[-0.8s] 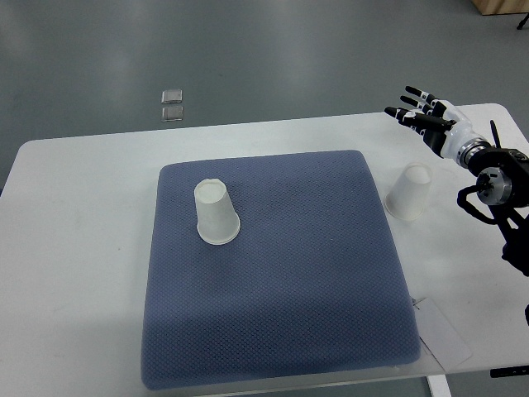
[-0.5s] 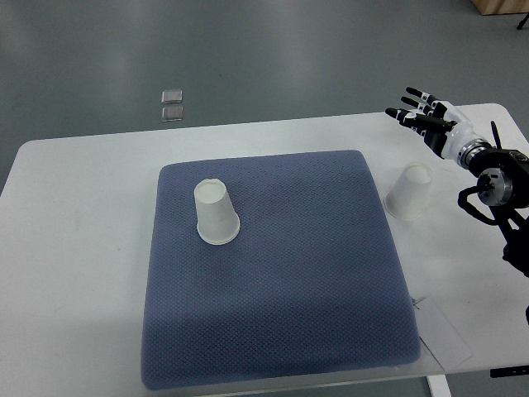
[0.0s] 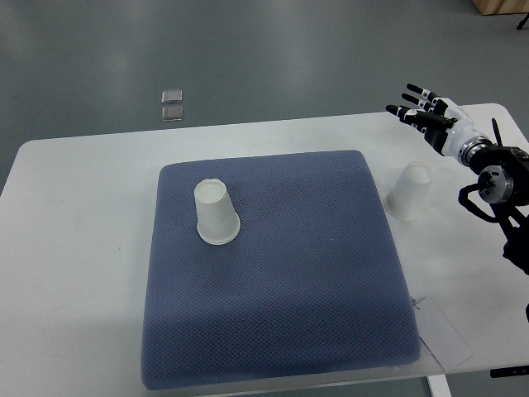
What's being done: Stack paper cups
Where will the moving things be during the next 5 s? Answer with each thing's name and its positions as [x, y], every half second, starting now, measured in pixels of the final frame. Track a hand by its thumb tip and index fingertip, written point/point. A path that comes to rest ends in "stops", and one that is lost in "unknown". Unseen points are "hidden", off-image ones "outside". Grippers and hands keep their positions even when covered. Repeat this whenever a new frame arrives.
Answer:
white paper cup: [408, 192] [408, 192] [408, 192] [408, 192] [408, 192] [408, 192] [408, 192] [408, 192] [407, 178] [348, 107] [266, 128]
five-fingered robot hand: [400, 115]/[386, 108] [402, 109]/[388, 102] [410, 102]/[395, 97] [414, 131]/[395, 113] [416, 168]/[391, 133] [418, 192]/[390, 147] [418, 196]/[392, 154] [415, 195]/[394, 165] [412, 179]/[397, 157] [355, 107]/[334, 84] [272, 127]/[245, 107]

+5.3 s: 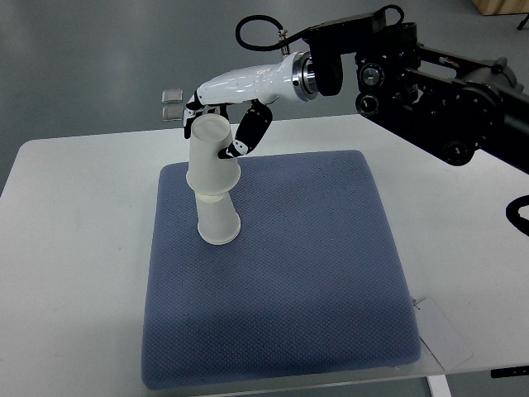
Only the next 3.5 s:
white paper cup: [212, 156] [203, 165] [205, 172] [207, 180] [211, 195] [215, 208] stops
five-fingered robot hand: [218, 155]/[186, 137] [207, 165]/[174, 147] [210, 173]/[178, 155] [213, 181]/[182, 163] [260, 136]/[233, 102] [314, 99]/[293, 61] [385, 96]/[372, 94] [402, 121]/[389, 117]

